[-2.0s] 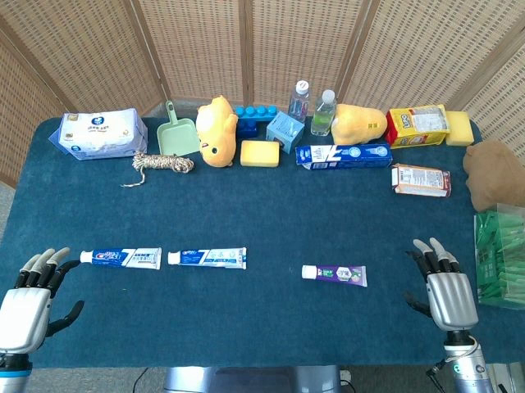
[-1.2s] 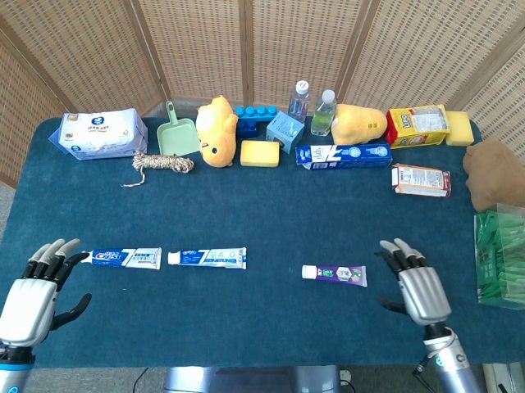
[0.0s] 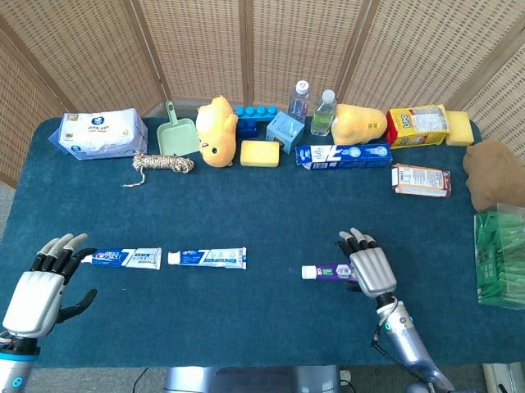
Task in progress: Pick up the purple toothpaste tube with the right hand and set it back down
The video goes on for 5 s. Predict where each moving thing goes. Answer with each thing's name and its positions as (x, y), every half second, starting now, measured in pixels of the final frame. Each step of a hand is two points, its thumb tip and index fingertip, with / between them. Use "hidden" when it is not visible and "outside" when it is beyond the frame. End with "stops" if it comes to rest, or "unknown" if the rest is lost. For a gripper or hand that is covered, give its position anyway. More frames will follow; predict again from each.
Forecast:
purple toothpaste tube: (334, 273) (332, 268) (332, 268) (332, 268) (331, 270) (329, 263) (334, 261) (330, 268) (330, 269) (337, 263) (338, 260)
left robot hand: (95, 290)/(95, 251) (94, 291)/(93, 251) (94, 290)/(94, 251) (97, 289)/(96, 251) (96, 291)/(96, 251) (92, 291)/(92, 251) (100, 289)/(101, 248) (109, 288)/(112, 248) stops
right robot hand: (345, 283)/(338, 243) (340, 278)/(331, 242) (338, 280)/(326, 244) (339, 282)/(326, 246) (336, 282)/(323, 250) (332, 276)/(322, 242) (337, 274)/(332, 244) (331, 280)/(329, 252) (327, 279)/(330, 253) (334, 273)/(336, 248) (337, 269)/(337, 245)

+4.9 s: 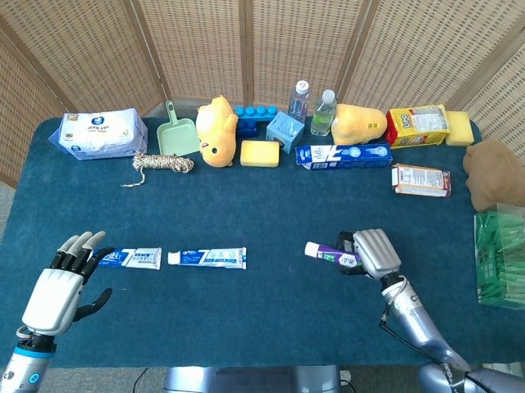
purple toothpaste tube: (339, 258) (334, 267) (326, 271) (324, 268) (322, 280) (312, 294) (301, 303) (293, 308) (281, 309) (274, 305) (270, 307)
left robot hand: (111, 289)/(113, 249) (113, 289)/(117, 249) (117, 290)/(122, 249) (117, 288)/(123, 248) (145, 281)/(158, 243) (189, 292)/(213, 263) (209, 303)/(237, 281) (220, 311)/(246, 293) (219, 310)/(243, 293) stops
right robot hand: (338, 268)/(338, 243) (331, 276)/(334, 251) (322, 279)/(326, 257) (319, 276)/(325, 254) (316, 288)/(322, 265) (307, 302)/(310, 279) (296, 312)/(298, 287) (288, 317)/(290, 292) (277, 318)/(278, 292) (270, 314)/(272, 289) (266, 317)/(268, 291)

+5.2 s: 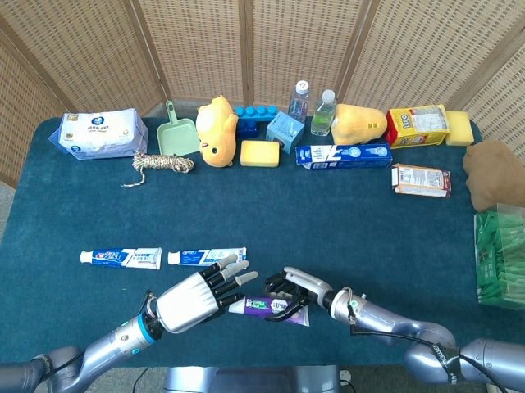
purple toothpaste tube: (269, 308) (268, 307) (268, 304) (267, 300) (271, 301) (271, 301) (275, 297) (279, 294) (283, 290) (288, 286) (291, 284)
left robot hand: (225, 309)/(243, 296) (226, 309)/(244, 294) (226, 307)/(250, 288) (225, 305)/(257, 282) (228, 305)/(255, 285) (230, 305)/(249, 287) (232, 300)/(246, 286) (231, 296)/(243, 283) (229, 293)/(239, 281) (228, 292)/(235, 281) (225, 292)/(234, 280)
right robot hand: (264, 318)/(267, 291) (263, 316)/(265, 290) (262, 312)/(263, 287) (262, 309)/(261, 285) (266, 309)/(264, 285) (266, 309)/(265, 285) (270, 304)/(269, 281) (274, 298)/(273, 277) (280, 293)/(277, 273) (285, 288)/(280, 268) (285, 286)/(281, 266)

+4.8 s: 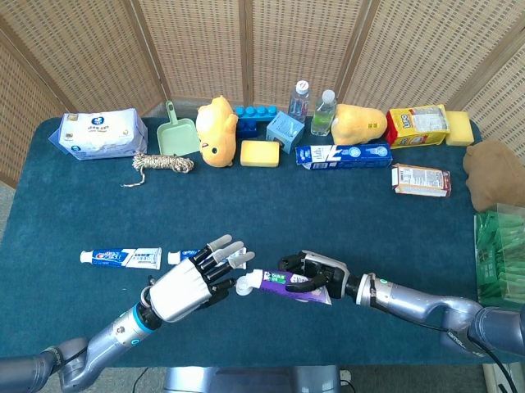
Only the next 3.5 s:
purple toothpaste tube: (290, 285) (292, 282) (300, 265) (314, 242) (335, 230) stops
left robot hand: (228, 292)/(235, 282) (221, 291)/(233, 278) (153, 280)/(159, 260) (105, 282)/(107, 258) (101, 280)/(102, 256) (104, 280)/(106, 255) (99, 282)/(99, 251) (65, 299)/(62, 259)
right robot hand: (285, 287)/(280, 267) (285, 284)/(282, 264) (291, 267)/(294, 249) (304, 243)/(313, 228) (326, 232)/(335, 216) (347, 229)/(349, 219) (362, 233)/(363, 215) (375, 263)/(377, 247)

